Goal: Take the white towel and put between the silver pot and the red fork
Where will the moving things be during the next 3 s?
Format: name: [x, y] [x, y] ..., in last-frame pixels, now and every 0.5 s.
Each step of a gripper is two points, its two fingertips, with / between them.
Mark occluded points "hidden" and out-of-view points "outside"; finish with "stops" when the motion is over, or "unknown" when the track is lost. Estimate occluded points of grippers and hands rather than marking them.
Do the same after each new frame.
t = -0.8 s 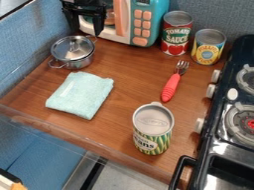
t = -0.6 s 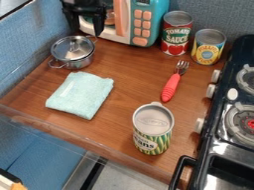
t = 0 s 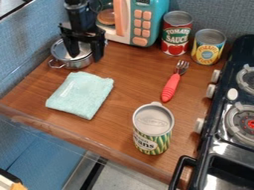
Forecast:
pale green folded towel: [80, 95] [80, 95] [80, 95] [87, 90] [112, 80] [128, 70] [134, 67]
black robot gripper: [74, 57]/[97, 61] [69, 73]/[92, 79] [65, 87]/[86, 94] [70, 88]/[92, 96] [97, 78]/[117, 84] [113, 68]/[133, 74] [119, 65]/[139, 71]

